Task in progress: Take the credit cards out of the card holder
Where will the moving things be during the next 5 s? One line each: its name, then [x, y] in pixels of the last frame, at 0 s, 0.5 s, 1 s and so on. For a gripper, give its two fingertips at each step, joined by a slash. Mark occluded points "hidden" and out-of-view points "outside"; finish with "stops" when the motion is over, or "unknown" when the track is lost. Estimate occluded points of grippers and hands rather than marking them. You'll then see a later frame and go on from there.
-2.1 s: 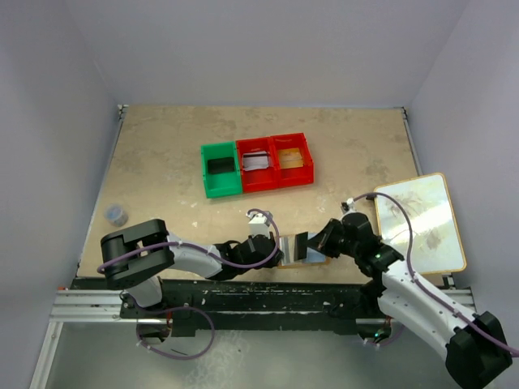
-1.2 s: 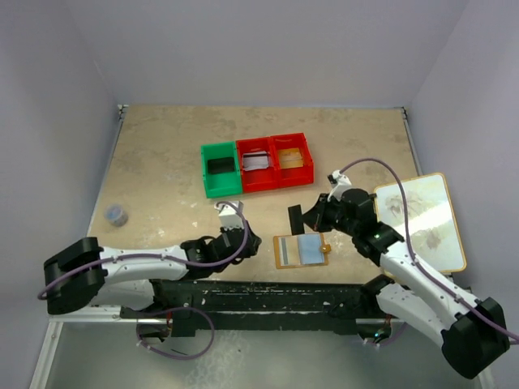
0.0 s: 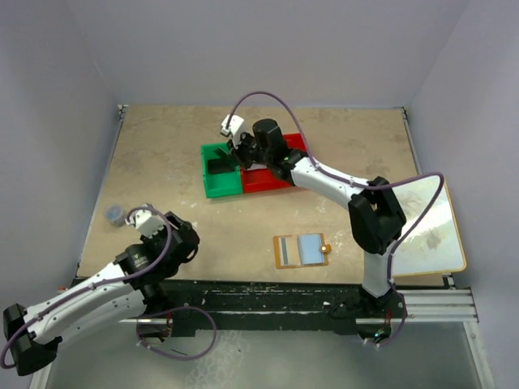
orange card holder: [301, 250] [301, 250] [301, 250] [301, 250] [301, 250] [301, 250] [301, 250] [299, 250] [295, 247] [294, 246] [286, 247]
black credit card: [223, 155] [223, 161] [222, 165] hidden hidden [225, 165] stops
left gripper: [197, 238]/[190, 225] [183, 225]/[159, 217] [174, 217]/[140, 211] [173, 216]/[138, 211] [177, 216]/[142, 211] [192, 219]/[162, 209] [212, 224]/[188, 209] [219, 226]/[195, 209] [220, 225]/[195, 208] [222, 226]/[197, 209] [226, 228]/[200, 210]
right gripper: [229, 154]/[230, 158] [222, 160]/[223, 164] [218, 164]/[220, 168] [218, 166]/[220, 171] [225, 159]/[229, 171] [254, 176]/[258, 194] [281, 225]/[280, 245] [279, 230]/[278, 250] [276, 233]/[276, 250] [272, 234]/[273, 250] [268, 234]/[268, 250]

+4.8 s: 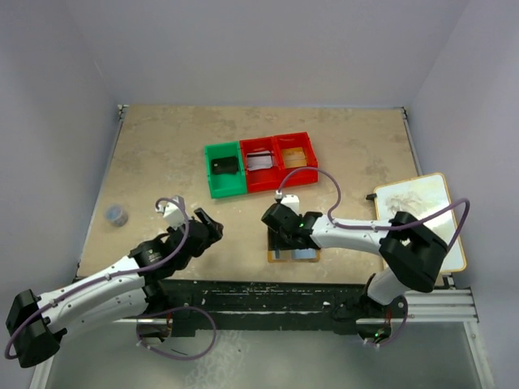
orange card holder: [294, 246] [275, 247] [272, 247] [272, 247] [273, 247] [275, 247] [279, 245] [280, 244] [279, 244] [277, 243] [273, 242]
left gripper: [222, 227]/[197, 210] [232, 229]/[206, 211] [245, 239]/[221, 220] [255, 250]/[236, 233] [262, 254]/[244, 236] [268, 254]/[250, 236] [279, 252]/[263, 233] [292, 245]/[276, 222] [292, 234]/[277, 211] [280, 227]/[272, 210] [272, 234]/[267, 216]
right gripper: [272, 236]/[274, 250] [262, 232]/[259, 248] [262, 231]/[257, 247] [263, 232]/[258, 246] [263, 231]/[258, 246] [266, 228]/[260, 244] [275, 216]/[270, 237] [292, 227]/[306, 236] [296, 243]/[313, 252] [291, 244]/[309, 256] [284, 240]/[303, 252]

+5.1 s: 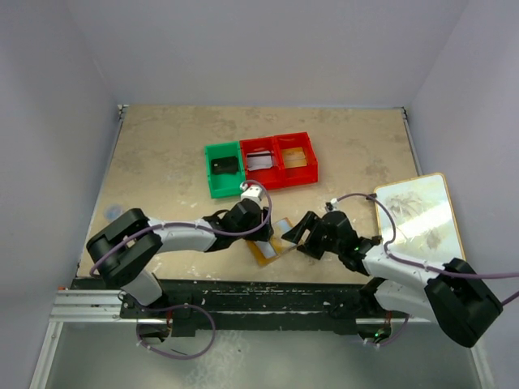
orange card holder: [272, 241] [273, 244] [277, 247] [281, 250] stops
gold credit card: [276, 240] [275, 243] [277, 247] [280, 251] stops
left gripper: [270, 237]/[266, 219] [267, 241]/[263, 223] [266, 241]/[264, 224] [266, 241]/[264, 225] [269, 243]/[268, 227] [270, 245]/[269, 232] [267, 247]/[268, 234] [267, 247]/[268, 236] [268, 249]/[270, 238] [269, 254]/[272, 241] [269, 254]/[272, 241]
right gripper: [282, 237]/[301, 250] [279, 235]/[298, 247] [278, 238]/[296, 249] [276, 240]/[295, 250] [276, 248]/[293, 257] [280, 251]/[293, 260] [281, 251]/[290, 258] stops

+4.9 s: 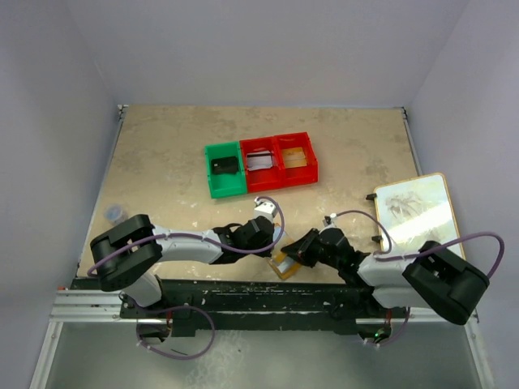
gold credit card: [283, 253] [283, 253] [286, 252] [289, 214] [292, 174] [295, 157] [294, 160] hidden hidden hidden [297, 156]
left gripper: [269, 254]/[272, 241] [268, 254]/[271, 241] [262, 252]/[264, 238] [246, 249]/[242, 230] [229, 245]/[219, 222] [221, 241]/[206, 215] [216, 233]/[198, 212] [213, 233]/[194, 213] [213, 231]/[195, 212] [214, 230]/[196, 210] [212, 223]/[195, 203]
right gripper: [281, 250]/[288, 255] [281, 249]/[288, 254] [288, 252]/[291, 255] [291, 210]/[294, 214] [294, 168]/[298, 172] [291, 145]/[296, 151] [289, 155]/[293, 159] [289, 156]/[292, 160] [288, 157]/[292, 162] [289, 150]/[294, 160] [292, 131]/[302, 147]

